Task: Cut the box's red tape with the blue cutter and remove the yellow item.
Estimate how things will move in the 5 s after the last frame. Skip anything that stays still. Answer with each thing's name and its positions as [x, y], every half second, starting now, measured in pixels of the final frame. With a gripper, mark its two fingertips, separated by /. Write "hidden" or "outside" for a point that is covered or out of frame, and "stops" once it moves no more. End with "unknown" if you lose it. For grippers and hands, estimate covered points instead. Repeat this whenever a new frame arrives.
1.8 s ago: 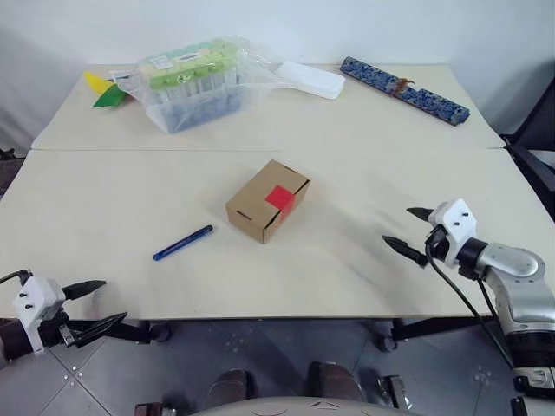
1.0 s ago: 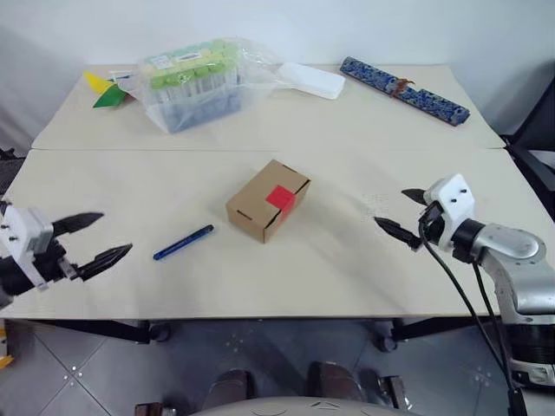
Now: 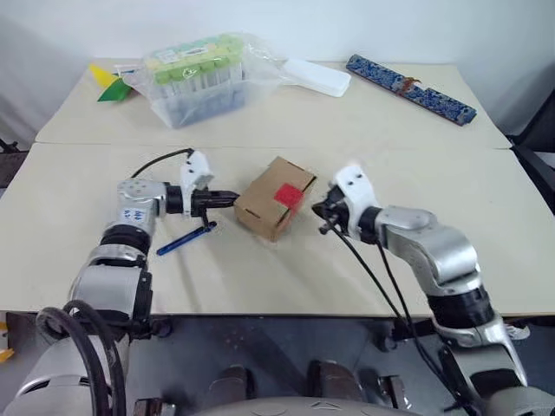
cardboard box with red tape: [275, 198] [278, 201] [281, 204] [283, 205] [285, 205] [288, 205] [291, 207] [300, 210] [306, 211] [309, 213] [309, 215]
left gripper: [239, 196]/[238, 200] [253, 209]/[252, 213] [267, 222]/[266, 225] [270, 221]/[269, 224] [254, 199]/[253, 202] [238, 177]/[237, 179] [251, 184]/[250, 188] [260, 188]/[259, 192] [265, 191]/[264, 195] [268, 191]/[267, 194] [241, 178]/[244, 186]
right gripper: [314, 206]/[311, 209] [307, 195]/[304, 198] [300, 184]/[298, 186] [305, 185]/[302, 187] [323, 198]/[321, 200] [341, 211]/[339, 213] [329, 222]/[328, 224] [337, 225]/[335, 228] [345, 223]/[343, 226] [356, 229]/[354, 231] [378, 223]/[371, 233]

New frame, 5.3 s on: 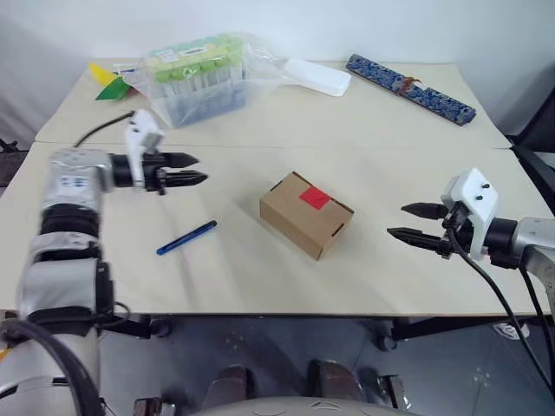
blue cutter: [186, 237] [188, 236] [190, 236] [191, 237] [192, 237] [202, 252] [217, 270] [233, 288] [236, 292] stops
left gripper: [199, 160]/[208, 177] [170, 202]/[183, 227] [167, 231]/[178, 256] [172, 235]/[179, 252] [178, 239]/[180, 248] [188, 252]/[189, 259] [203, 267]/[203, 275] [217, 282]/[216, 291] [221, 287]/[219, 296] stops
right gripper: [401, 208]/[387, 230] [359, 194]/[347, 233] [324, 189]/[317, 235] [320, 191]/[313, 238] [315, 193]/[309, 241] [304, 213]/[299, 253] [287, 246]/[283, 270] [269, 279]/[268, 288] [258, 290]/[257, 295] stops

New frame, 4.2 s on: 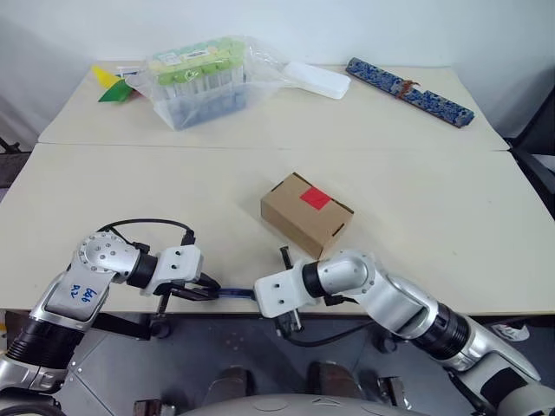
blue cutter: [236, 293] [236, 293] [237, 293] [237, 293] [237, 293] [237, 293] [237, 293] [237, 293] [236, 292] [235, 291] [234, 234]
left gripper: [220, 288]/[219, 296] [221, 287]/[219, 296] [222, 287]/[220, 296] [222, 287]/[220, 296] [222, 287]/[220, 296] [222, 287]/[220, 296] [222, 287]/[220, 296] [222, 287]/[220, 296] [222, 287]/[220, 296] [223, 286]/[221, 296] [220, 232]/[221, 242]
right gripper: [254, 292]/[253, 297] [256, 290]/[255, 295] [258, 288]/[257, 292] [258, 286]/[257, 290] [259, 285]/[258, 289] [259, 285]/[258, 289] [256, 287]/[255, 291] [250, 289]/[249, 293] [241, 289]/[240, 293] [228, 289]/[227, 292] [267, 211]/[256, 223]

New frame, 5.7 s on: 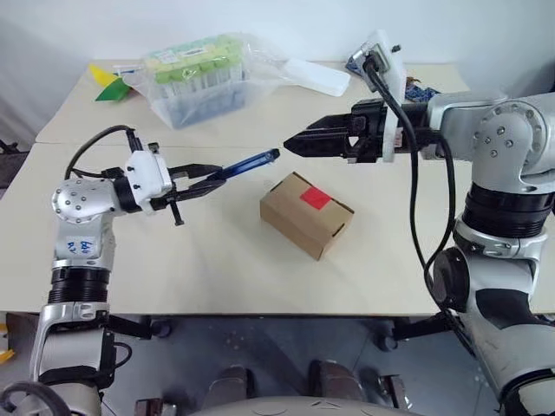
blue cutter: [240, 167] [251, 170] [252, 168] [251, 172] [267, 160] [288, 145] [330, 138] [339, 152] [340, 167] [342, 173] [344, 179]
left gripper: [223, 168]/[226, 180] [235, 169]/[238, 181] [236, 167]/[238, 180] [235, 172]/[238, 184] [226, 165]/[233, 186] [214, 157]/[226, 189] [225, 148]/[238, 190] [262, 179]/[266, 196] [285, 199]/[284, 203] stops
right gripper: [305, 129]/[284, 144] [269, 152]/[251, 164] [252, 165]/[245, 172] [258, 162]/[255, 167] [277, 150]/[273, 156] [299, 136]/[296, 141] [340, 128]/[336, 133] [349, 144]/[345, 149] [348, 160]/[345, 165] [350, 167]/[347, 172] [351, 173]/[349, 178]

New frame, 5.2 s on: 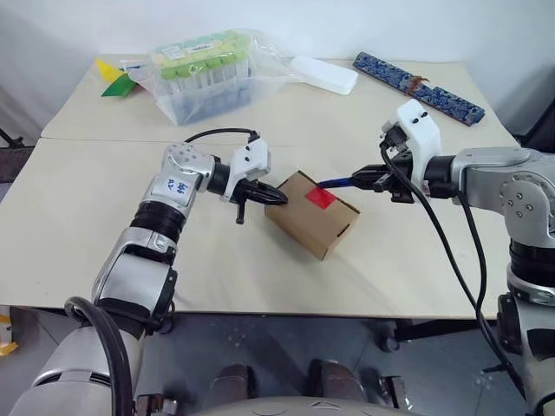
cardboard box with red tape: [311, 215] [314, 215] [316, 217] [317, 219] [318, 220] [319, 222] [320, 223] [322, 223] stops
blue cutter: [344, 182] [348, 182] [352, 186] [355, 192] [361, 197] [371, 206] [389, 214] [415, 192] [439, 192] [448, 226] [441, 241]
left gripper: [288, 198]/[287, 202] [292, 195]/[291, 199] [295, 195]/[294, 199] [297, 196]/[295, 200] [299, 197]/[298, 201] [301, 197]/[300, 202] [303, 197]/[302, 201] [307, 196]/[305, 200] stops
right gripper: [352, 176]/[349, 181] [356, 175]/[353, 181] [359, 179]/[357, 184] [363, 184]/[360, 189] [369, 190]/[367, 196] [380, 199]/[377, 205] [399, 205]/[396, 211] [428, 183]/[425, 189] [453, 189]/[448, 195] [458, 227]/[452, 233] [455, 243]/[444, 248]

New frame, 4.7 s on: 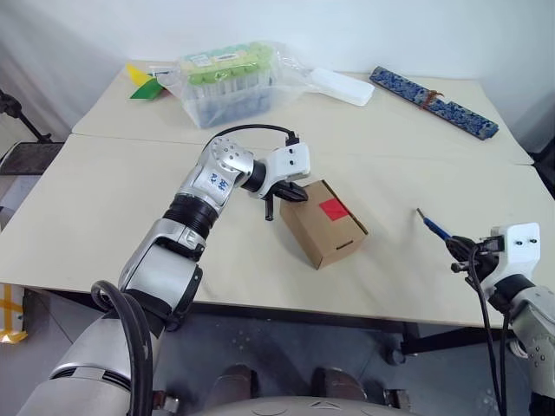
blue cutter: [442, 235] [441, 245] [440, 251] [440, 251] [437, 249] stops
left gripper: [309, 196]/[307, 200] [309, 196]/[307, 200] [309, 196]/[307, 200] [307, 195]/[306, 199] [306, 189]/[305, 193] [291, 189]/[289, 193] [258, 202]/[258, 205] [280, 226]/[279, 230] [285, 223]/[284, 226] stops
right gripper: [452, 237]/[445, 242] [458, 247]/[444, 252] [459, 231]/[421, 244] [431, 193]/[399, 215] [398, 183]/[385, 195] [379, 184]/[372, 194] [369, 180]/[352, 205] [351, 206]/[349, 209] [342, 225]/[340, 229] [345, 225]/[343, 228] [348, 222]/[346, 225]

